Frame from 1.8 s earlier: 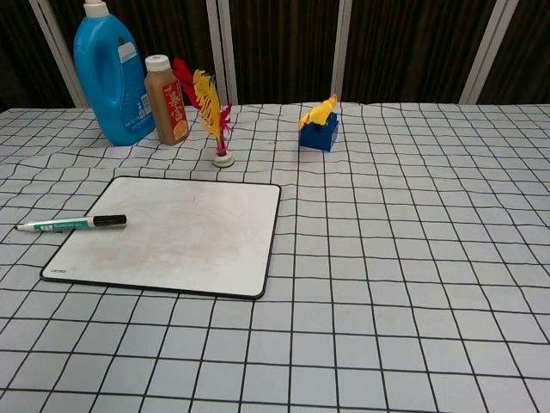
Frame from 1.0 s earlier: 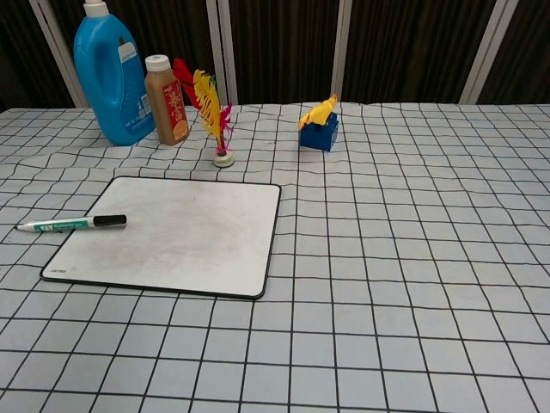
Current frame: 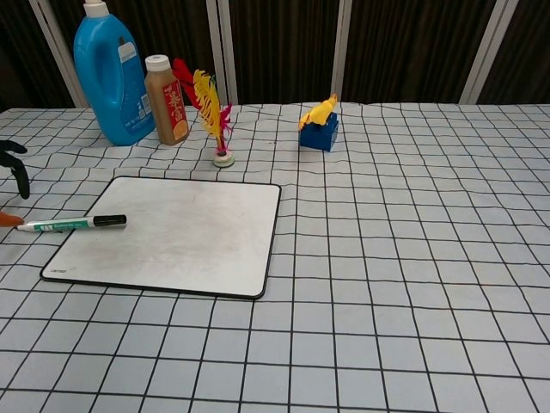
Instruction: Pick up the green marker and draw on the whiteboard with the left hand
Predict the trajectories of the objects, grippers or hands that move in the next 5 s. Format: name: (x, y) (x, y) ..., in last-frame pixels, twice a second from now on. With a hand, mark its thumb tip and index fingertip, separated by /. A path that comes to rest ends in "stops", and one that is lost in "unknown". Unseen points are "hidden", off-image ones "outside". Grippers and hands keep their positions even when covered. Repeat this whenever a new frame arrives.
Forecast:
green marker with black cap: (73, 224) (74, 223) (74, 223) (85, 209) (124, 166) (173, 137) (182, 144) (194, 153) (207, 162) (216, 163) (217, 160)
left robot hand: (22, 222)/(26, 197) (67, 227)/(72, 209) (74, 228)/(78, 213) (88, 215)/(90, 201) (126, 175)/(124, 159) (174, 146)/(170, 130) (183, 154)/(179, 136) (195, 164)/(190, 147) (208, 172)/(204, 156) (217, 172)/(214, 156) (219, 169)/(215, 153)

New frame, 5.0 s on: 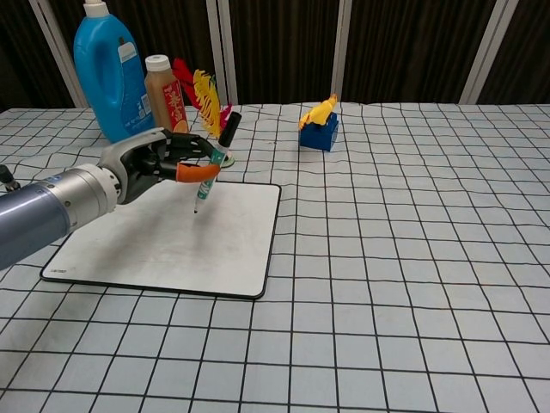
green marker with black cap: (217, 160) (220, 169) (199, 169) (183, 163) (188, 148) (204, 162) (213, 169) (215, 173) (214, 178) (198, 184) (169, 160)
left robot hand: (219, 169)/(215, 153) (221, 179)/(217, 163) (201, 177)/(198, 161) (186, 171)/(183, 155) (190, 157)/(185, 140) (206, 172)/(201, 155) (215, 179)/(211, 163) (217, 182)/(212, 166) (216, 186)/(212, 170) (200, 192)/(195, 175) (172, 169)/(167, 151)

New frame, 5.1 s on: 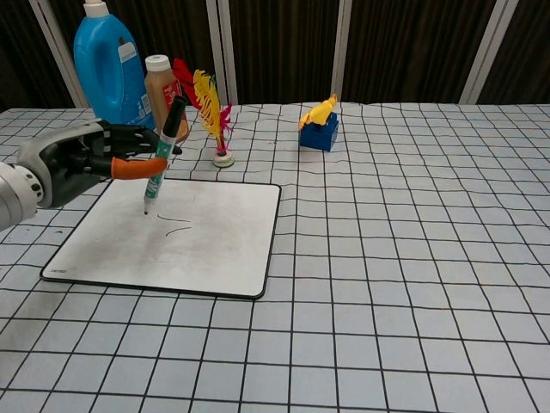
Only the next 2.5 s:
green marker with black cap: (163, 153) (108, 179) (59, 203) (63, 219) (73, 226) (73, 225)
left robot hand: (166, 163)/(161, 145) (113, 188)/(112, 171) (65, 210)/(67, 194) (64, 226)/(63, 206) (51, 228)/(59, 196) outside

